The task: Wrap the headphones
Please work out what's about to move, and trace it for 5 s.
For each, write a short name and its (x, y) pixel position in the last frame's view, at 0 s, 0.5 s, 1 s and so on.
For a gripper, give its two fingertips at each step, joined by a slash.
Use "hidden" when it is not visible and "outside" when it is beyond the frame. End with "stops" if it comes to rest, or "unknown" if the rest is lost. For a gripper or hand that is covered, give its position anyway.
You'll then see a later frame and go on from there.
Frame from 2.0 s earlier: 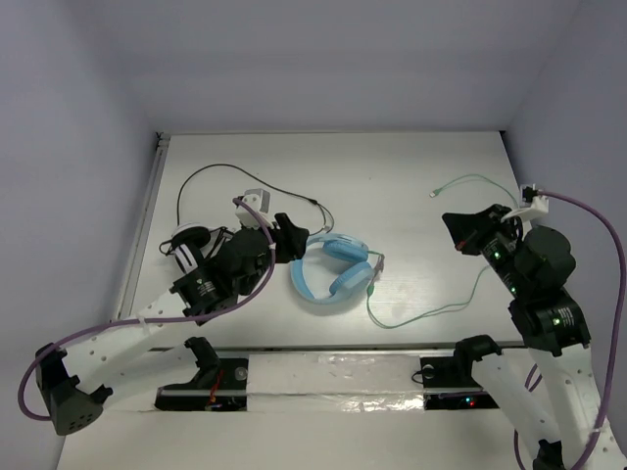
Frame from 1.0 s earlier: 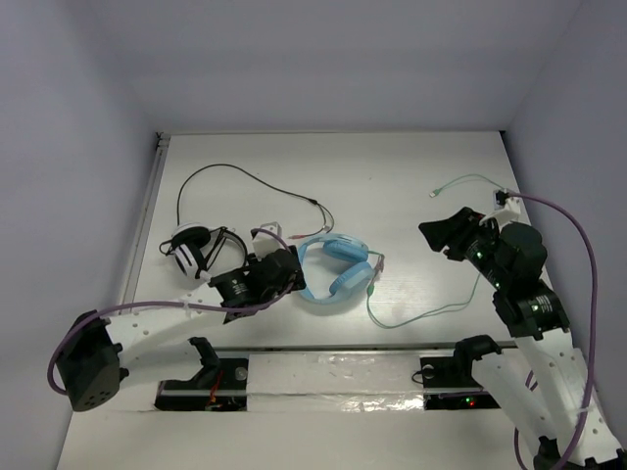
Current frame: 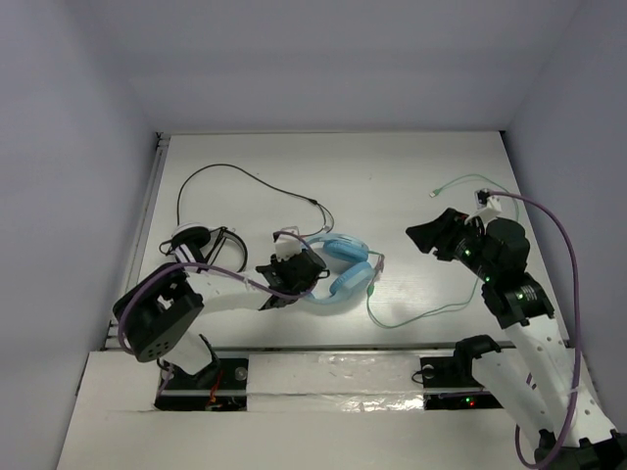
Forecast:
light blue headphones with green cable: (335, 268) (341, 244) (323, 162) (323, 148) (309, 122) (288, 97) (284, 91) (287, 102) (294, 139) (324, 165) (344, 213)
robot's left gripper: (293, 276)/(304, 275) (290, 236)/(294, 236) (271, 155)/(276, 155) (273, 132)/(277, 132) (256, 120)/(260, 120) (238, 96)/(242, 95) (237, 83)/(241, 83) (245, 106)/(249, 105) (251, 156)/(254, 154) (279, 166)/(282, 165) (300, 206)/(304, 207)
robot's right gripper: (407, 228)/(422, 232) (399, 229)/(399, 229) (379, 212)/(390, 208) (359, 223)/(375, 217) (359, 228)/(373, 224) (361, 236)/(373, 234) (356, 238)/(368, 237) (355, 240)/(355, 240) (346, 249)/(346, 249) (320, 251)/(320, 251) (346, 231)/(346, 231)

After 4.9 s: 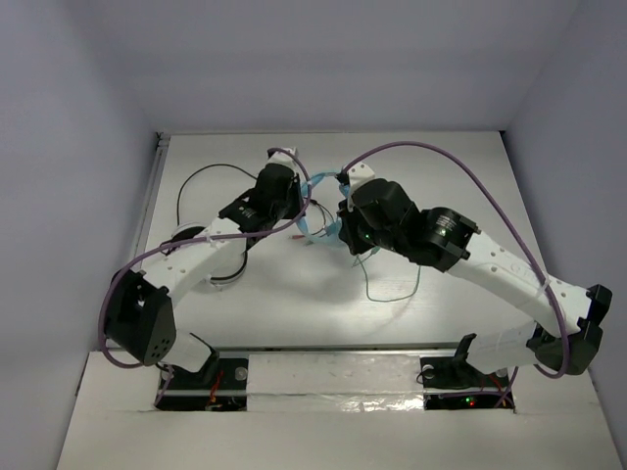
light blue headphones with green cable: (340, 211) (360, 221) (360, 256) (353, 268) (347, 271) (341, 252) (340, 241) (342, 229) (343, 194) (342, 165) (343, 149)
robot's left gripper: (298, 202)/(302, 202) (326, 201)/(329, 202) (326, 240)/(329, 241) (324, 240)/(327, 242) (320, 239)/(323, 241) (310, 218)/(313, 219) (308, 215)/(312, 217) (315, 203)/(318, 204) (317, 175)/(319, 176) (307, 137)/(310, 138) (307, 133)/(310, 133)
robot's right gripper: (342, 233)/(342, 233) (323, 248)/(323, 248) (330, 236)/(330, 236) (363, 241)/(363, 241) (386, 233)/(386, 233) (386, 238)/(386, 238) (398, 231)/(400, 231) (386, 220)/(392, 219) (362, 216)/(376, 214) (339, 228)/(353, 224) (332, 224)/(346, 220)

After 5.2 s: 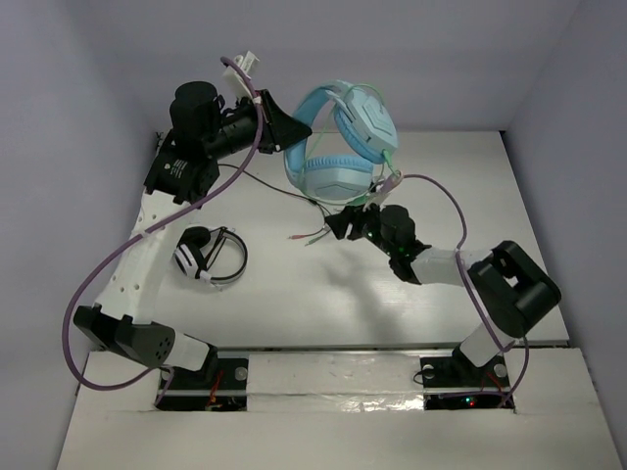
light blue headphones with green cable: (343, 144) (343, 142) (343, 135) (341, 127) (340, 124) (338, 112) (327, 128) (338, 168) (343, 221) (342, 261) (339, 275)
robot's left gripper: (308, 128)/(311, 128) (307, 129)/(310, 129) (304, 124)/(307, 124) (300, 112)/(304, 111) (302, 111)/(306, 111) (298, 109)/(301, 108) (273, 134)/(277, 132) (280, 167)/(284, 166) (303, 207)/(308, 208) (307, 230)/(311, 232) (304, 243)/(307, 245)
robot's right gripper: (326, 217)/(340, 212) (331, 213)/(343, 210) (344, 220)/(361, 217) (355, 224)/(374, 217) (342, 215)/(357, 211) (335, 232)/(335, 232) (328, 279)/(328, 279) (315, 292)/(315, 292) (335, 265)/(335, 265) (359, 250)/(359, 250) (381, 231)/(383, 230)

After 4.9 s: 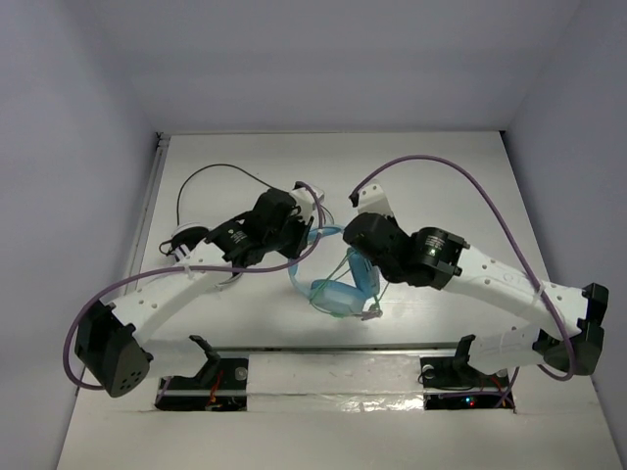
light blue headphones with green cable: (339, 274) (341, 279) (341, 266) (339, 242) (339, 219) (340, 198) (340, 186) (336, 176) (324, 190) (319, 203) (338, 222)
robot's left gripper: (303, 242)/(307, 244) (309, 244)/(313, 247) (311, 225)/(315, 227) (307, 202)/(311, 204) (299, 179)/(303, 180) (298, 172)/(302, 173) (295, 158)/(299, 158) (284, 164)/(288, 163) (277, 186)/(281, 184) (274, 203)/(278, 202) (293, 223)/(297, 221)
robot's right gripper: (379, 236)/(381, 235) (379, 219)/(381, 218) (380, 227)/(383, 227) (372, 223)/(372, 223) (365, 223)/(365, 223) (343, 233)/(343, 233) (333, 243)/(333, 243) (340, 244)/(340, 244) (331, 257)/(331, 257) (333, 258)/(333, 258) (347, 267)/(348, 267)

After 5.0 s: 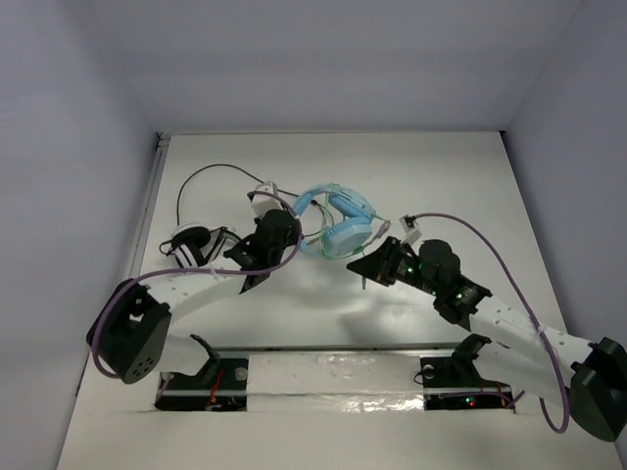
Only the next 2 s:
light blue headphones with green cable: (338, 222) (358, 233) (374, 244) stops
robot's left gripper: (291, 221)/(295, 220) (313, 232)/(317, 231) (332, 238)/(337, 238) (319, 226)/(353, 223) (286, 180)/(324, 176)
robot's right gripper: (346, 266)/(347, 267) (364, 268)/(375, 272) (386, 232)/(389, 233) (426, 212)/(426, 212) (491, 200)/(512, 212)

